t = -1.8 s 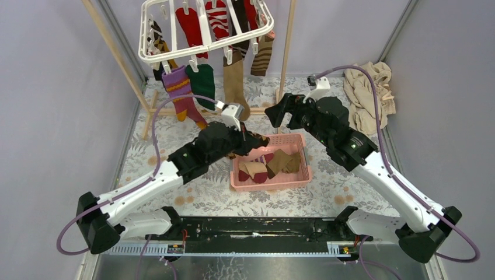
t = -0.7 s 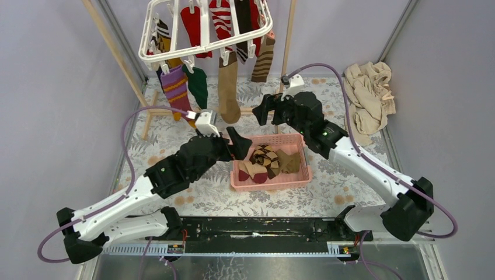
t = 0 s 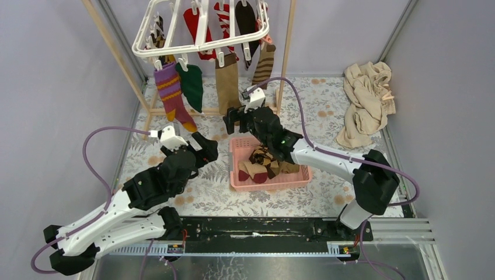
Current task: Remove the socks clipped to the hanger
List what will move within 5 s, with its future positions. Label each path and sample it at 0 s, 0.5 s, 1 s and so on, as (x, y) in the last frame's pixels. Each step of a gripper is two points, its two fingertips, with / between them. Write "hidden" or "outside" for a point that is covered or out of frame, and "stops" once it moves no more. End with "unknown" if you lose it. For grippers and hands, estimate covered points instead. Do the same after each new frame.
plain tan sock: (227, 87) (221, 87) (220, 86) (226, 86) (239, 93) (237, 97) (238, 99) stops
robot's left gripper: (197, 150)/(217, 142) (196, 150)/(217, 142) (194, 150)/(214, 142) (191, 151)/(211, 144) (199, 148)/(219, 143) (223, 136)/(243, 138) (232, 136)/(236, 136) (234, 122)/(234, 122) (214, 131)/(236, 133) (230, 127)/(249, 132) (245, 129)/(245, 129)
robot's right gripper: (224, 117)/(245, 110) (220, 117)/(241, 111) (210, 122)/(232, 117) (212, 104)/(224, 103) (231, 102)/(232, 101) (230, 111)/(231, 111) (231, 117)/(231, 116) (235, 114)/(237, 113) (238, 109)/(238, 109) (239, 110)/(239, 110) (239, 114)/(239, 114)

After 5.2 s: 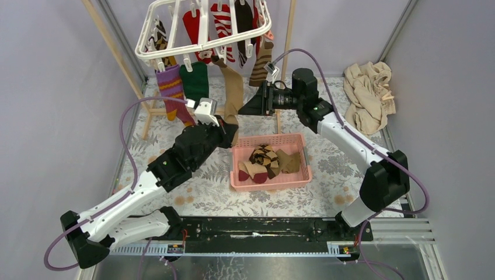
robot's right gripper: (239, 111)/(243, 112) (236, 108)/(252, 100) (215, 74)/(235, 68) (212, 67)/(233, 61) (206, 62)/(227, 56) (208, 58)/(229, 53) (222, 49)/(240, 47) (227, 47)/(234, 46) (221, 48)/(239, 44) (228, 44)/(245, 42) (226, 46)/(243, 44)

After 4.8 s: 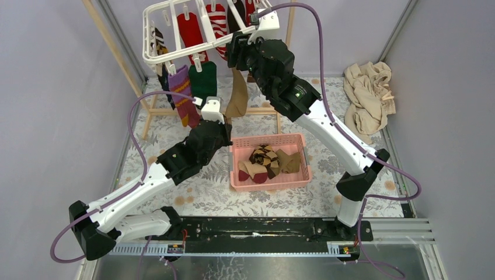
plain tan sock: (238, 94) (236, 95) (234, 96) (234, 105) (231, 147) (248, 139) (268, 152) (280, 166) stops
green sock: (203, 84) (203, 82) (203, 82) (200, 83) (201, 84) (198, 85) (196, 86) (193, 85) (192, 84) stops
purple striped sock: (182, 95) (182, 96) (180, 96) (176, 97) (177, 96) (175, 98) (173, 97) (170, 97) (169, 96) stops
white clip hanger: (210, 25) (208, 25) (208, 25) (206, 25) (205, 25) (205, 25) (203, 24) stops
robot's left gripper: (231, 126)/(231, 126) (233, 126)/(233, 126) (234, 126)/(234, 126) (236, 127)/(236, 127) (238, 127)/(238, 127) (250, 127)/(250, 127) (273, 139)/(273, 139) (281, 153)/(289, 156) (259, 159)/(280, 166) (235, 166)/(256, 170) (215, 167)/(236, 165)
robot's right gripper: (227, 45)/(244, 43) (219, 51)/(239, 47) (222, 48)/(242, 46) (225, 46)/(234, 45) (218, 51)/(238, 48) (244, 74)/(271, 72) (279, 111)/(304, 109) (286, 133)/(310, 131) (271, 150)/(289, 143) (269, 162)/(286, 156) (246, 142)/(264, 134)

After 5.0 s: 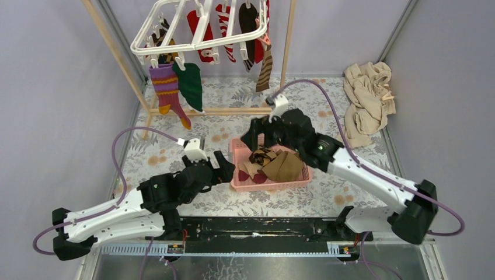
green sock: (189, 86) (187, 86) (187, 86) (188, 86) (188, 85) (204, 88) (219, 87) (232, 82) (235, 83) (238, 87) (239, 89)
purple striped sock: (166, 94) (166, 94) (166, 94) (166, 94) (166, 94) (169, 94) (179, 95) (196, 97) (196, 99) (194, 100) (195, 103)
white clip hanger: (200, 22) (199, 22) (199, 22) (199, 22) (199, 22) (201, 23) (205, 24) (209, 25) stops
robot's left gripper: (214, 168)/(235, 166) (207, 168)/(227, 165) (199, 170)/(219, 166) (197, 171)/(218, 166) (198, 170)/(219, 165) (193, 161)/(214, 157) (203, 148)/(227, 147) (208, 121)/(232, 118) (226, 94)/(250, 91) (218, 66)/(242, 61) (208, 53)/(231, 51)
robot's right gripper: (242, 137)/(261, 130) (215, 124)/(226, 118) (203, 111)/(212, 105) (190, 116)/(200, 107) (190, 107)/(192, 105) (209, 117)/(209, 117) (237, 101)/(237, 101) (243, 97)/(243, 98) (248, 103)/(248, 103) (248, 107)/(248, 107) (250, 107)/(250, 107)

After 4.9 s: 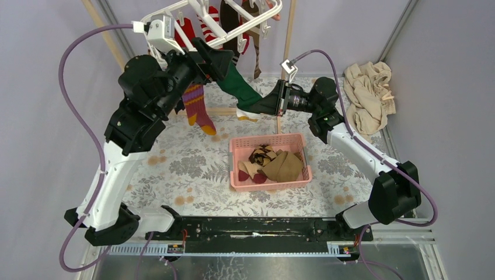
green sock: (239, 89) (240, 87) (240, 88) (240, 88) (240, 88) (238, 88) (237, 87) (237, 87) (240, 92) (252, 111) (270, 142)
purple striped sock: (196, 103) (193, 105) (193, 101) (195, 102) (196, 102) (196, 104) (192, 104) (188, 102) (190, 105) (188, 106) (170, 95)
robot's left gripper: (207, 52)/(231, 50) (213, 69)/(234, 67) (211, 71)/(232, 69) (208, 72)/(229, 69) (210, 73)/(230, 69) (203, 68)/(221, 64) (202, 62)/(219, 58) (204, 60)/(216, 57) (205, 56)/(211, 54) (201, 56)/(213, 53) (212, 72)/(233, 69)
robot's right gripper: (250, 107)/(250, 107) (251, 107)/(251, 106) (252, 106)/(252, 106) (252, 107)/(252, 107) (251, 106)/(251, 106) (251, 106)/(252, 106) (252, 105)/(252, 105) (252, 105)/(252, 105) (252, 105)/(252, 105) (251, 108)/(251, 108) (268, 142)/(268, 142)

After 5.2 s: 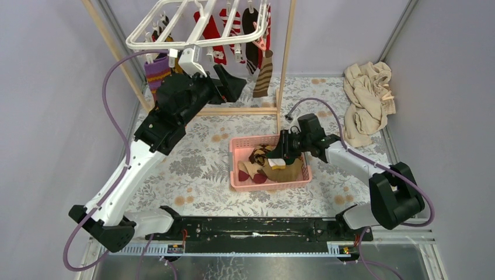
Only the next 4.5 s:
purple striped sock: (159, 88) (159, 87) (160, 86) (161, 86) (167, 94) stops
robot's left gripper: (223, 80)/(244, 79) (208, 98)/(230, 97) (184, 115)/(206, 110) (165, 121)/(188, 112) (152, 127)/(176, 116) (148, 136)/(172, 124) stops
robot's right gripper: (271, 156)/(276, 156) (267, 158)/(281, 153) (271, 165)/(280, 162) (253, 147)/(266, 142) (221, 135)/(231, 128) (183, 122)/(191, 114) (175, 122)/(183, 115) (180, 123)/(189, 115) (178, 116)/(188, 107) (174, 121)/(177, 118)

